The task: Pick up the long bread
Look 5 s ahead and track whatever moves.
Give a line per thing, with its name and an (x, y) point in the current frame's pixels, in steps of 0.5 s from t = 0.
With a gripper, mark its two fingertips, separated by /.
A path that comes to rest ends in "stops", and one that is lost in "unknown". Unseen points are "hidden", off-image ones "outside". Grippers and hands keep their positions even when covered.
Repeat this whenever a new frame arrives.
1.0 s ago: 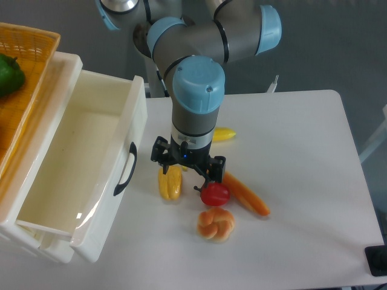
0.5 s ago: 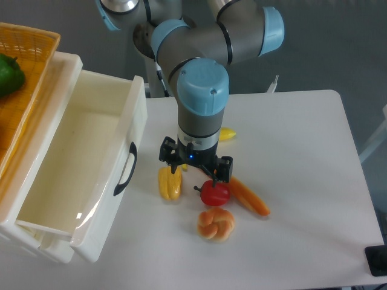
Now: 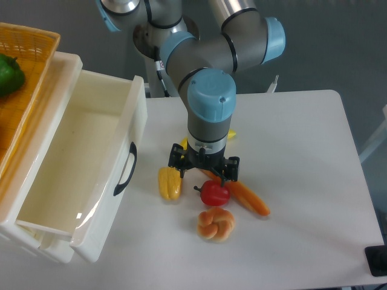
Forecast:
gripper: (220, 184)/(184, 174) (224, 175)/(188, 176) (232, 172)/(200, 179) (238, 162)/(208, 170) (244, 158)/(215, 168) (237, 174)/(208, 184) (239, 169)/(211, 180) (241, 167)/(213, 178) (237, 166)/(209, 176) (230, 165)/(202, 175) (219, 172)/(212, 175)

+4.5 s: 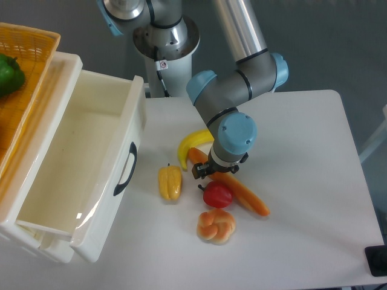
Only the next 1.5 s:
long orange baguette: (229, 182) (227, 185) (226, 188) (222, 191)
red bell pepper: (217, 195) (213, 196) (210, 196) (207, 196)
gripper: (230, 165)/(202, 175) (219, 172)/(212, 175) (219, 179)/(219, 179) (219, 172)/(219, 172)

